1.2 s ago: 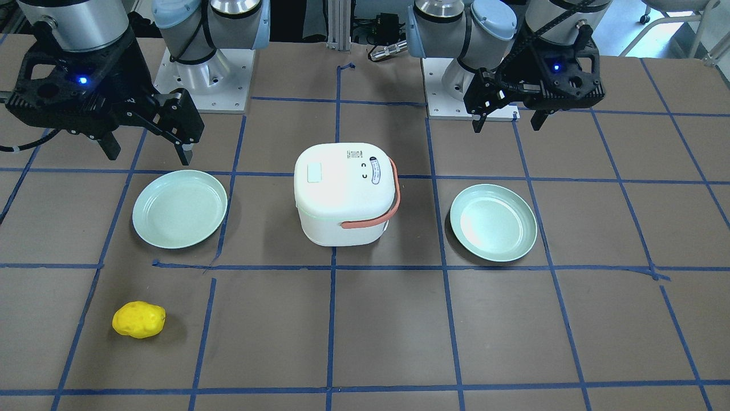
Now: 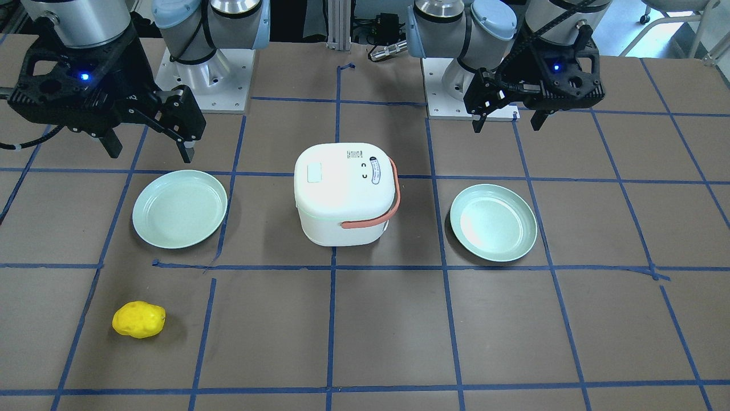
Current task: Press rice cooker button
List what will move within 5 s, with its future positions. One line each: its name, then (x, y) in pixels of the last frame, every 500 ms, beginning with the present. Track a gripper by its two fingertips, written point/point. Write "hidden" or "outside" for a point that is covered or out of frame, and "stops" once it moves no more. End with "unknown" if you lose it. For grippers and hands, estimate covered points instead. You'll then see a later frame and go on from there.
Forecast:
white rice cooker lid: (343, 179) (343, 179) (343, 179) (343, 179) (343, 179) (343, 179) (343, 179) (346, 175) (350, 170) (354, 164) (367, 159)
robot's right gripper: (187, 158)/(120, 153) (195, 156)/(148, 154) (240, 155)/(235, 155) (285, 167)/(285, 167) (308, 174)/(307, 174) (311, 175)/(310, 175) (310, 175)/(310, 175) (310, 174)/(310, 174) (314, 171)/(303, 170) (289, 167)/(239, 161) (221, 175)/(158, 169)

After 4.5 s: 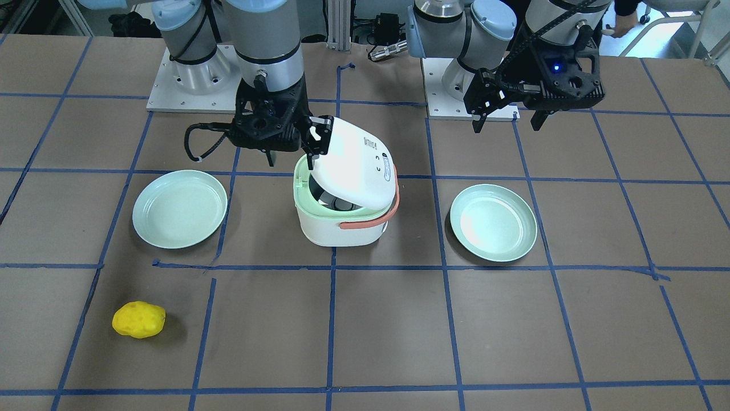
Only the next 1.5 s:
white rice cooker lid: (354, 164) (367, 159) (381, 153) (391, 148)
robot's right gripper: (289, 167)/(239, 161) (221, 175)/(158, 169) (202, 177)/(137, 171) (202, 176)/(137, 170)

